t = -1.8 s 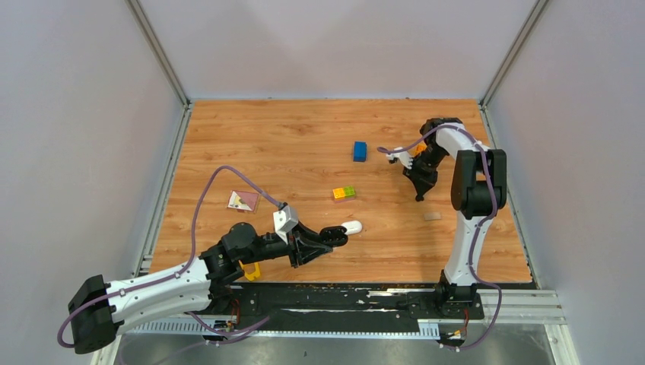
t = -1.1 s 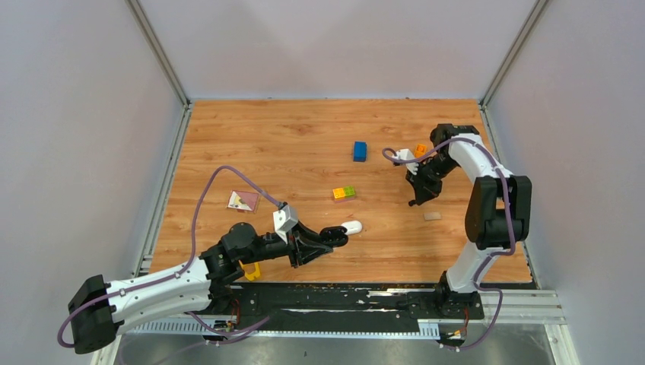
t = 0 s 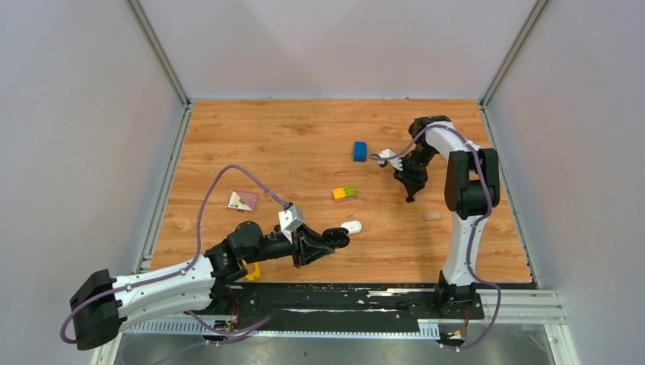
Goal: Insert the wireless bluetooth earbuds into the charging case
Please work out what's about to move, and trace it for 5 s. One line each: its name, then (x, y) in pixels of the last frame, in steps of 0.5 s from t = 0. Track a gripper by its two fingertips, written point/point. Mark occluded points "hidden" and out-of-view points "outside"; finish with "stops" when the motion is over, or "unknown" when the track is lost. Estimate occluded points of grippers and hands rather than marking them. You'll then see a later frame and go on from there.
first black earbud: (409, 200) (409, 201) (409, 203) (408, 204) (392, 210) (359, 222) (354, 231) (347, 230) hidden hidden hidden
robot's right gripper: (411, 195)/(410, 191) (411, 199)/(411, 195) (411, 201)/(411, 198) (411, 204)/(411, 204) (404, 200)/(404, 199) (364, 221)/(363, 220) (358, 230)/(358, 229) (343, 233)/(342, 232) stops

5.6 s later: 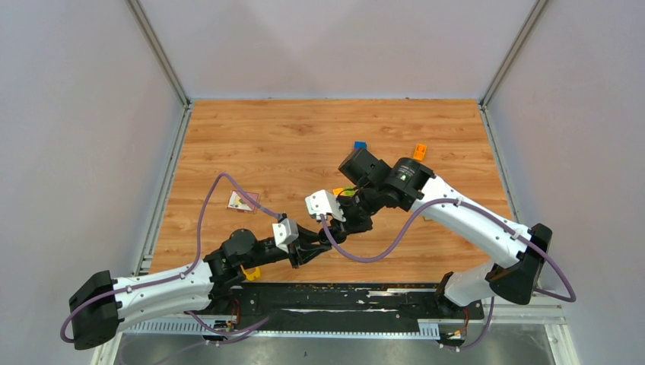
black charging case: (332, 236) (327, 232) (310, 220) (280, 212) (270, 209) (271, 209) (274, 211) (280, 212) stops
robot's left gripper: (329, 239)/(331, 245) (328, 239)/(330, 245) (305, 222)/(308, 229) (273, 214)/(277, 221) (268, 214)/(271, 220) (274, 216)/(278, 223) (276, 217)/(280, 224) (282, 219)/(285, 226) stops
robot's right gripper: (340, 236)/(339, 233) (354, 229)/(352, 221) (358, 190)/(358, 187) (317, 218)/(317, 215) (294, 229)/(295, 219) (274, 235)/(275, 223) (279, 228)/(281, 216) (313, 214)/(316, 205) (291, 224)/(293, 220) (276, 223)/(278, 220) (277, 228)/(281, 225)

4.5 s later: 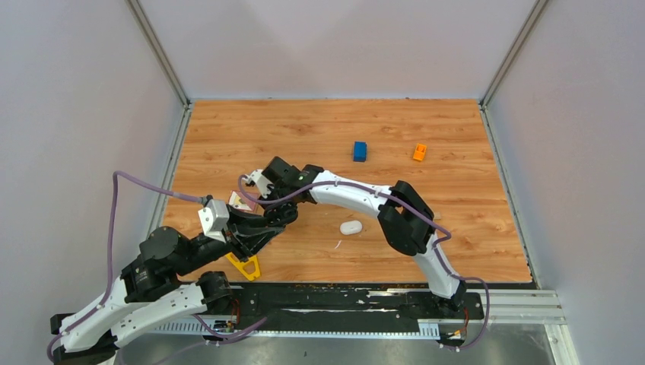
black charging case: (281, 213) (281, 214) (280, 215) (280, 215) (280, 215) (282, 215) (294, 220) (306, 224) (306, 227) hidden hidden
second black earbud: hidden hidden hidden hidden hidden (306, 213) (318, 217) (329, 221) hidden hidden hidden
robot's left gripper: (281, 219)/(284, 226) (281, 220)/(284, 226) (280, 220)/(283, 227) (280, 220)/(283, 227) (280, 221)/(283, 227) (281, 222)/(284, 229) (289, 222)/(292, 229) (304, 228)/(307, 235) (304, 232)/(306, 239) stops
robot's right gripper: (276, 223)/(278, 220) (277, 228)/(281, 224) (278, 226)/(281, 223) (284, 219)/(286, 216) (288, 212)/(289, 212) (310, 203)/(310, 202) (335, 171)/(336, 170) (339, 213)/(339, 211) (310, 231)/(310, 230) (298, 229)/(298, 227) (295, 231)/(295, 230)

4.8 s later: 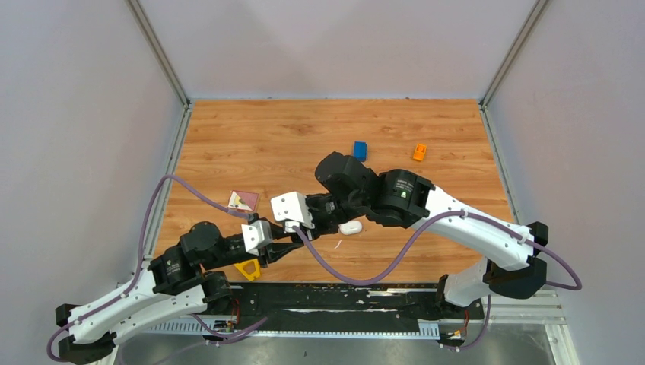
black charging case: hidden hidden hidden hidden (305, 232) (323, 239) (347, 232) (354, 223) (332, 227) stops
robot's left gripper: (303, 235)/(305, 242) (302, 235)/(304, 242) (301, 233)/(303, 241) (301, 233)/(303, 240) (302, 235)/(304, 242) (317, 242)/(319, 249) (344, 235)/(345, 242) (350, 223)/(352, 229) (328, 233)/(332, 236) (305, 233)/(310, 234) (317, 241)/(322, 242)
robot's right gripper: (296, 230)/(296, 228) (295, 232)/(295, 231) (296, 236)/(296, 234) (296, 238)/(293, 227) (351, 167)/(358, 153) (369, 229)/(368, 202) (361, 250)/(354, 220) (363, 251)/(356, 220) (369, 220)/(380, 196) (376, 219)/(390, 200) (376, 215)/(391, 197)

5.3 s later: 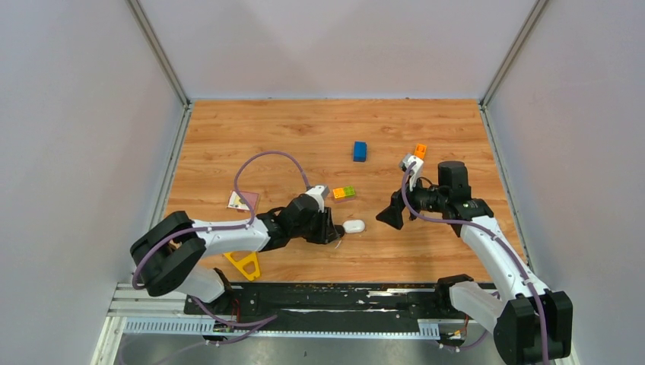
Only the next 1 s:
robot's left gripper: (332, 235)/(338, 236) (315, 226)/(328, 231) (254, 190)/(283, 201)
robot's right gripper: (376, 216)/(390, 198) (380, 212)/(396, 195) (396, 192)/(422, 181)

